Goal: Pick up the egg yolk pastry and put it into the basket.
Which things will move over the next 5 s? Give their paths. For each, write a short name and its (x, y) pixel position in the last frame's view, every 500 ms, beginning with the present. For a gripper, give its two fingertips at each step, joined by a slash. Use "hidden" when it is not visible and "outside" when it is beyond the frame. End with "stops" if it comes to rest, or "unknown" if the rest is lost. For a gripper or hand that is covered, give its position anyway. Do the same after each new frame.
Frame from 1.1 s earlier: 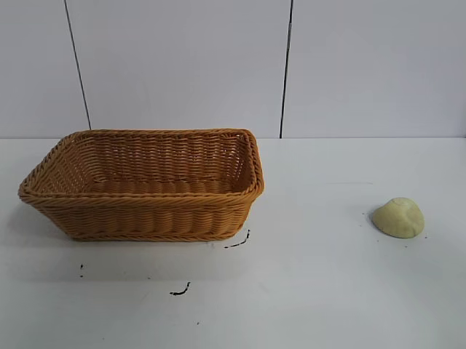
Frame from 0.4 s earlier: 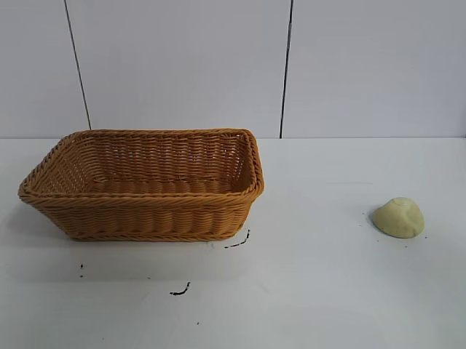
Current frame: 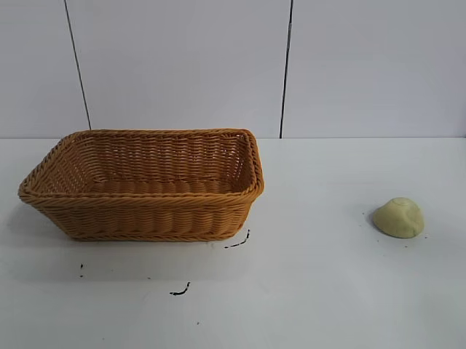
pale yellow egg yolk pastry: (398, 217) (398, 217) (398, 217) (398, 217) (398, 217) (399, 217) (403, 203) (409, 142) (374, 78) (261, 96) (177, 149)
black robot gripper: outside outside (444, 124)/(465, 124) (402, 154)/(458, 152) (374, 194)/(438, 191) (375, 220)/(428, 216) (391, 213)/(425, 204) (397, 153)/(432, 139) (361, 89)/(397, 72) (250, 108)/(282, 89) (167, 162)/(197, 146)

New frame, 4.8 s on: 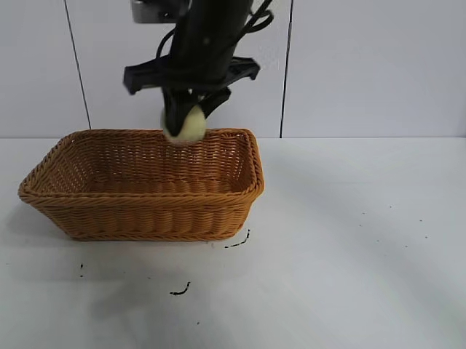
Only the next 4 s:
pale yellow egg yolk pastry: (183, 124) (167, 188) (165, 191) stops
black robot gripper: (173, 136)/(204, 119) (157, 201)/(186, 188) (135, 159)/(186, 147) (142, 83)/(196, 78) (283, 74)/(331, 73) (338, 73)/(386, 75) (386, 58)/(446, 60) outside outside

